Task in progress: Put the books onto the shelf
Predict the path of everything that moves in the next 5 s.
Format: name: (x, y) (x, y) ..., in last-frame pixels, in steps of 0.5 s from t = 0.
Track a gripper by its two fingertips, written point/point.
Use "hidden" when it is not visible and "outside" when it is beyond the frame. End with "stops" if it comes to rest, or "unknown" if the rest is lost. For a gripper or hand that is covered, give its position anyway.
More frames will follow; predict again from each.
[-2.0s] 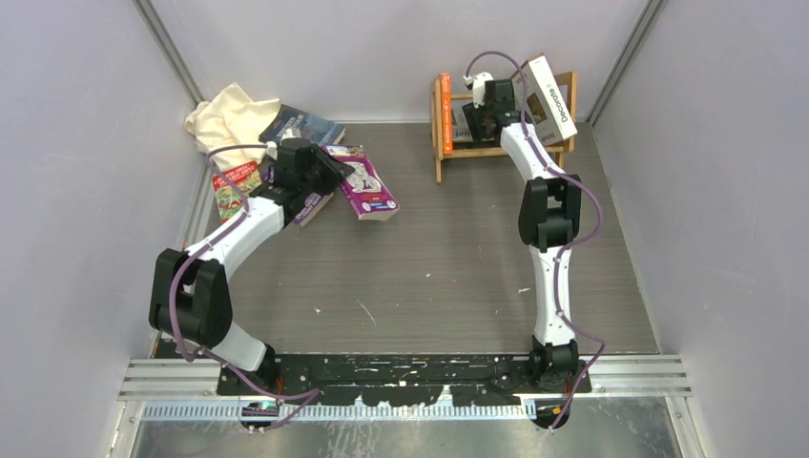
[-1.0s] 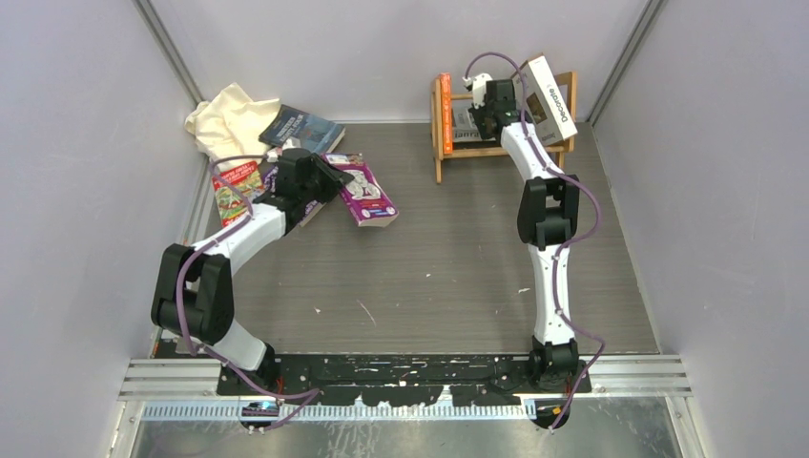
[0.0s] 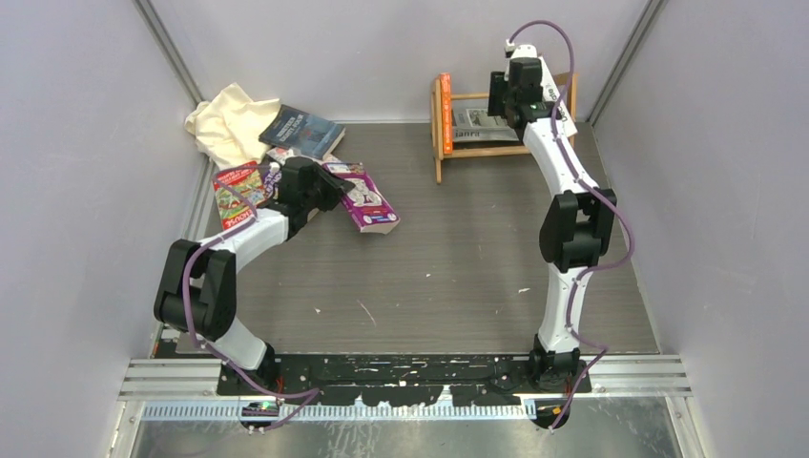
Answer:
robot's right gripper: (497, 104)/(518, 104) (509, 92)/(533, 94) (503, 107)/(523, 108) (523, 99)/(539, 102) (536, 92)/(552, 97) (519, 97)/(539, 101) (488, 116)/(510, 117) (489, 122)/(513, 122) (482, 127)/(505, 135) (479, 123)/(498, 138) (474, 125)/(489, 140)

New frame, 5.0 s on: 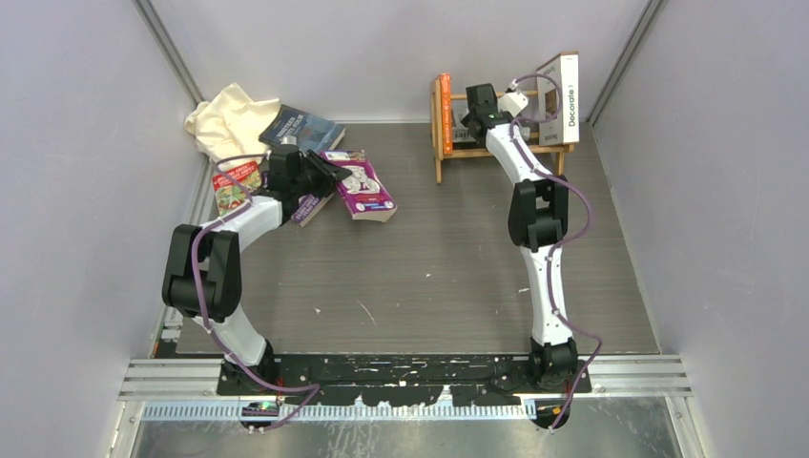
magenta paperback book: (360, 186) (360, 188) (360, 189) (362, 188) (366, 186) (371, 187) (373, 188) (375, 194) (377, 197) (381, 202) (381, 205)
grey book: (496, 124) (496, 124) (496, 124) (496, 124) (496, 122) (496, 120) (496, 119) (496, 118) (496, 117) (495, 115) (504, 108)
robot's left gripper: (345, 178)/(349, 172) (345, 180)/(349, 175) (345, 180)/(349, 175) (346, 181)/(349, 175) (352, 179)/(356, 173) (357, 180)/(361, 175) (360, 180)/(364, 175) (362, 185)/(366, 180) (363, 189)/(368, 184) (368, 195)/(373, 190) (367, 196)/(372, 192)
robot's right gripper: (474, 125)/(489, 140) (477, 125)/(486, 135) (480, 129)/(482, 131) (482, 132)/(482, 132) (485, 131)/(486, 131) (488, 129)/(488, 129) (486, 128)/(486, 129) (488, 128)/(488, 128) (487, 125)/(487, 126) (489, 126)/(489, 126) (500, 118)/(501, 118)

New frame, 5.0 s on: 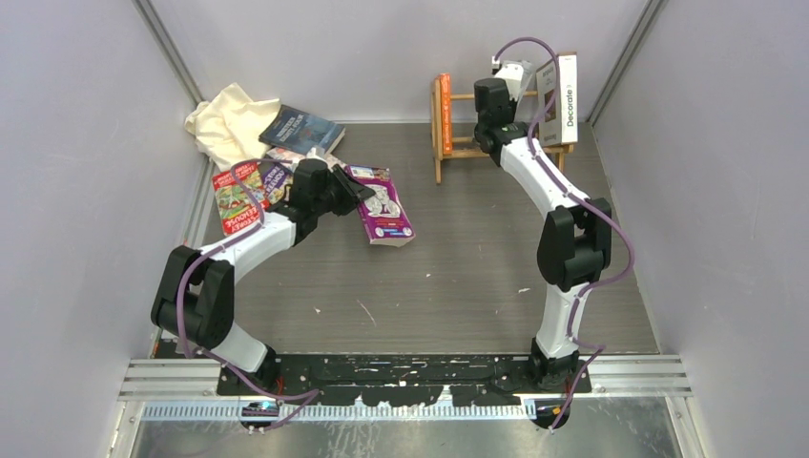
magenta paperback book: (380, 205) (380, 206) (380, 207) (383, 208) (385, 209) (386, 209) (384, 207) (375, 205) (376, 173) (466, 141) (476, 119)
grey book: (504, 108) (517, 99) (536, 101) stops
robot's left gripper: (367, 197)/(372, 192) (367, 197)/(372, 192) (367, 198)/(372, 194) (370, 197)/(374, 192) (372, 199)/(377, 195) (373, 200)/(377, 196) (372, 200)/(376, 196) (365, 195)/(369, 191) (362, 162)/(369, 159) (460, 125)/(469, 124) (470, 109)/(479, 107)
robot's right gripper: (501, 118)/(501, 118) (516, 107)/(516, 107) (530, 113)/(530, 113) (541, 115)/(541, 115) (546, 116)/(550, 116) (538, 114)/(557, 115) (534, 111)/(557, 113) (524, 97)/(552, 101) (532, 101)/(566, 116) (566, 147)/(593, 172) (582, 171)/(606, 199)

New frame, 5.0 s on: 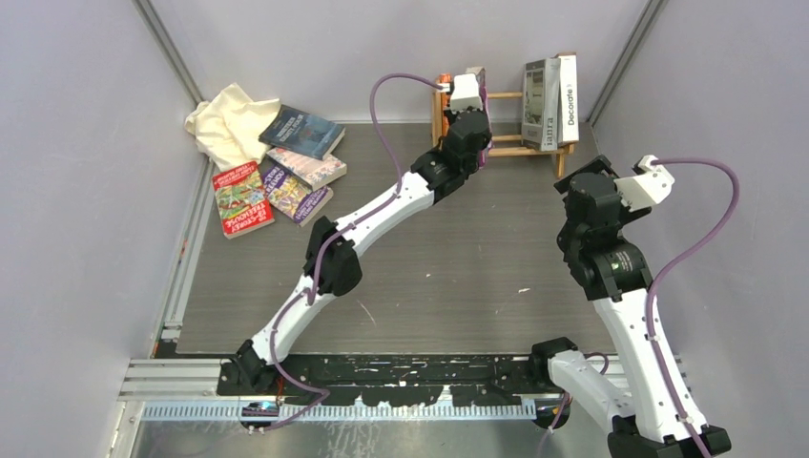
magenta paperback book: (477, 118) (468, 115) stops
robot's left gripper: (469, 107)/(478, 106) (454, 99)/(463, 98) (451, 108)/(458, 107) (446, 106)/(463, 105) (445, 113)/(466, 111) (418, 98)/(452, 93) (300, 145)/(330, 125) (270, 175)/(291, 149) (273, 189)/(287, 161) stops
robot's right gripper: (581, 173)/(606, 200) (581, 182)/(606, 208) (573, 183)/(599, 208) (572, 180)/(599, 204) (572, 181)/(600, 205) (567, 180)/(596, 203) (516, 162)/(544, 175) (467, 120)/(497, 127) (450, 119)/(479, 122) (513, 93)/(522, 97) (502, 99)/(506, 101)

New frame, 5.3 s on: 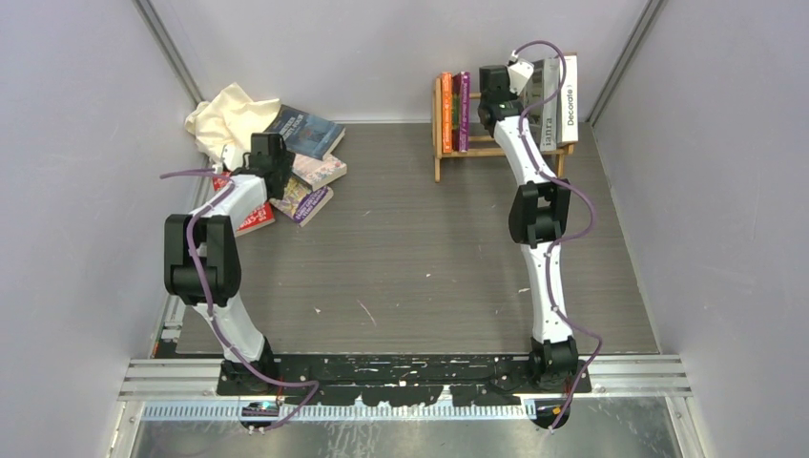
magenta paperback book: (463, 113) (459, 113) (455, 113) (451, 113) (440, 114) (430, 115) (422, 115) (421, 115) (421, 115) hidden (421, 115)
grey book: (541, 104) (539, 105) (537, 105) (535, 106) (523, 108) (513, 110) (506, 111) stops
white Decorate book: (559, 99) (557, 100) (555, 100) (554, 101) (542, 103) (532, 106) (524, 107) stops
orange book: (446, 113) (444, 113) (441, 113) (439, 113) (426, 114) (416, 115) (408, 115) stops
wooden book rack: (503, 128) (501, 128) (499, 129) (497, 129) (485, 130) (475, 131) (467, 133) stops
robot's left gripper: (280, 185)/(287, 160) (279, 181)/(285, 156) (279, 180)/(285, 154) (275, 174)/(281, 148) (270, 175)/(276, 148) (266, 175)/(272, 148) (260, 178)/(267, 150) (258, 181)/(265, 153) stops
robot's right gripper: (495, 107)/(497, 109) (479, 115)/(482, 117) (472, 119)/(474, 120) (465, 121)/(467, 122) (452, 123)/(454, 124) (441, 124)/(443, 126) (431, 126)/(433, 127) (433, 120)/(446, 128) (436, 94)/(455, 103) (355, 97)/(383, 102) (339, 150)/(364, 153)

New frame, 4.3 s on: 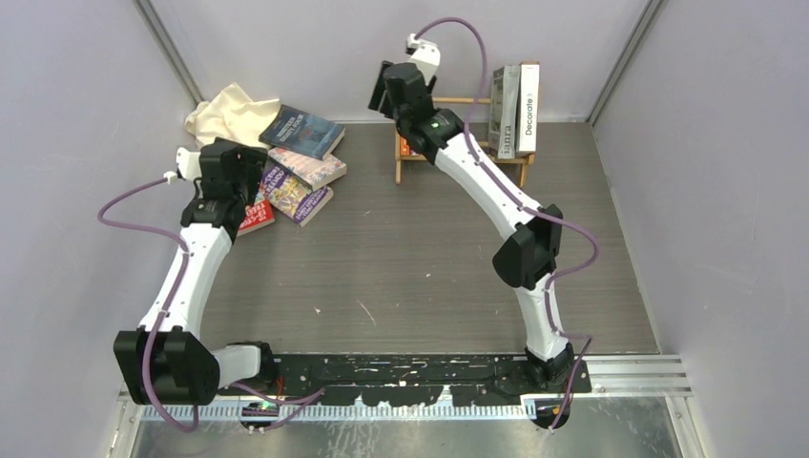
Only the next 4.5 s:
robot's left gripper: (253, 180)/(261, 150) (247, 180)/(255, 149) (267, 191)/(275, 162) (281, 188)/(287, 161) (285, 175)/(291, 149) (297, 145)/(303, 118) (307, 161)/(314, 136) (314, 160)/(322, 135) (325, 162)/(335, 137) (322, 165)/(332, 139)
robot's right gripper: (381, 92)/(407, 98) (341, 136)/(367, 139) (331, 146)/(357, 151) (336, 155)/(360, 160) (336, 162)/(361, 166) (339, 148)/(365, 153) (349, 133)/(376, 138) (351, 134)/(380, 139) (356, 139)/(386, 144) (359, 144)/(389, 148)

